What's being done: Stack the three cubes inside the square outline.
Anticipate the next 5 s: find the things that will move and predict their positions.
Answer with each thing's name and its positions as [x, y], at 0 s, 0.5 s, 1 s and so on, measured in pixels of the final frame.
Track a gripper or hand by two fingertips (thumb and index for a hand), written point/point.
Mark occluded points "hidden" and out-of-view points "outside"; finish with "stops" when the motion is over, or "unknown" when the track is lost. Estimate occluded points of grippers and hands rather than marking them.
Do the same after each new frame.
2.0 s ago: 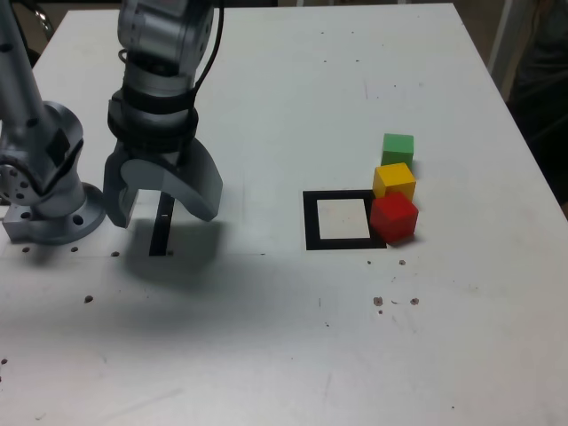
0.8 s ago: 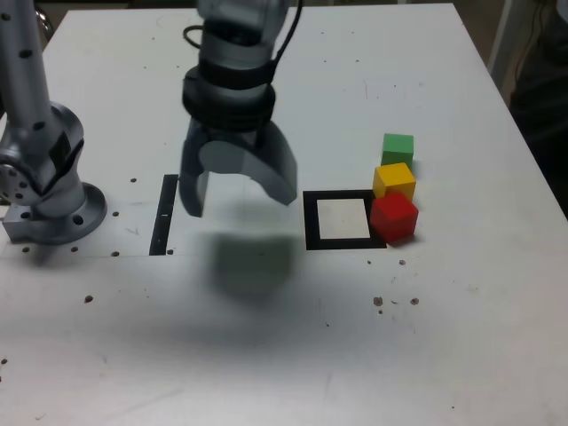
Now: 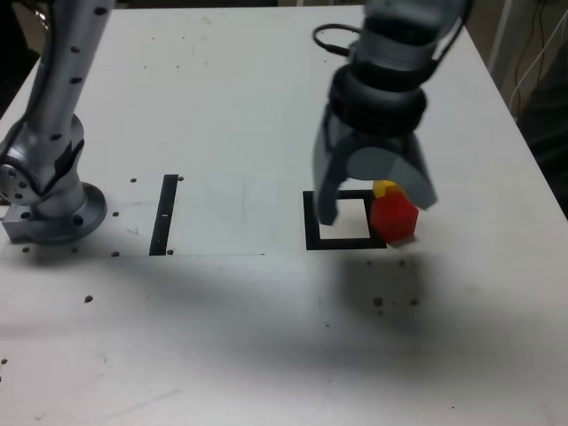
red cube: [394, 217] [394, 217] [394, 217] [393, 217] [391, 217] [370, 202] [351, 200] [346, 203] [343, 205] stops
human hand: outside [527, 40]/[517, 55] [441, 38]/[409, 47] [442, 38]/[409, 47] [441, 38]/[408, 47] [454, 41]/[427, 52] [458, 42]/[431, 54] [486, 49]/[465, 66] [521, 57]/[508, 81] [542, 60]/[534, 91] [539, 43]/[546, 66]
gripper: [410, 222]/[327, 209] [435, 250]/[357, 235] [419, 254]/[365, 244] [390, 253]/[372, 249] [390, 253]/[372, 250] [374, 242]/[356, 238] [342, 234]/[324, 228] [345, 239]/[327, 234] [390, 254]/[315, 232] [381, 229]/[304, 208] [447, 170]/[366, 156]

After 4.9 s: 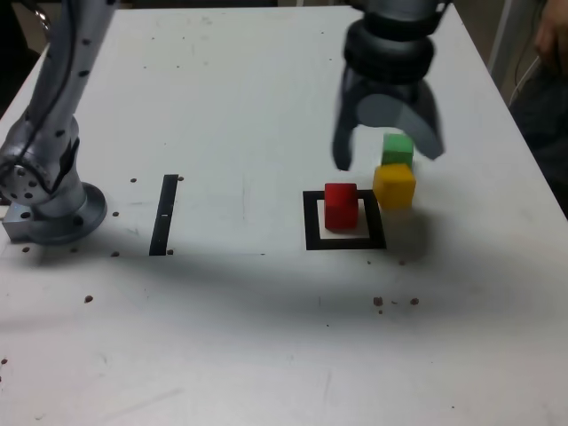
yellow cube: [394, 186] [394, 186] [394, 186] [394, 186] [394, 186] [395, 186] [392, 178] [368, 156] [342, 162] [338, 170] [341, 178]
human hand: [538, 44]/[546, 67] [543, 37]/[548, 62] [498, 51]/[470, 49] [487, 49]/[458, 53] [478, 46]/[448, 57] [475, 46]/[445, 57] [468, 41]/[440, 54] [458, 37]/[437, 51] [455, 39]/[439, 50] [455, 40]/[437, 53] [455, 41]/[435, 56]
gripper: [430, 174]/[350, 158] [465, 179]/[388, 168] [448, 194]/[375, 180] [439, 206]/[370, 191] [394, 209]/[374, 205] [393, 208]/[377, 205] [392, 205]/[376, 202] [375, 178]/[356, 174] [336, 186]/[318, 182] [344, 200]/[326, 196] [401, 216]/[322, 197]

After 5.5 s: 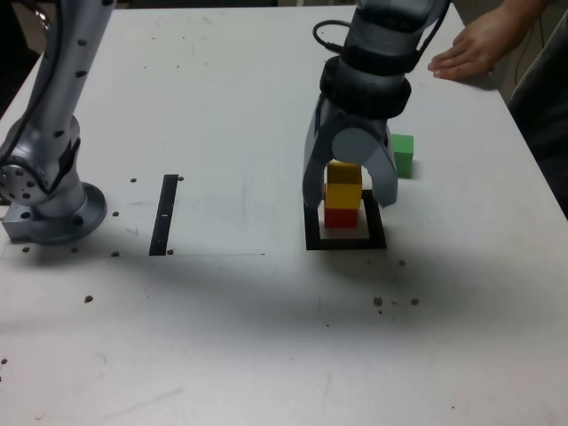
green cube: [398, 154] [398, 154] [398, 154] [398, 154] [398, 155] [397, 145] [380, 117] [357, 120] [340, 146] [346, 154] [343, 158]
gripper: [396, 214]/[317, 195] [396, 150]/[320, 135] [438, 157]/[368, 139] [431, 182]/[378, 167] [392, 174]/[378, 170] [393, 174]/[378, 170] [392, 128]/[375, 125] [360, 149]/[341, 146] [339, 168]/[320, 164] [347, 177]/[326, 173] [402, 186]/[319, 166]

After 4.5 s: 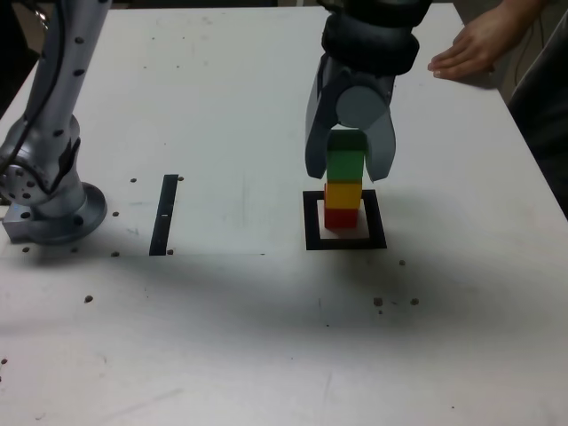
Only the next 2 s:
gripper: [347, 177]/[326, 173] [402, 186]/[319, 166] [385, 157]/[299, 140] [295, 154]/[211, 139] [225, 209]/[145, 195]

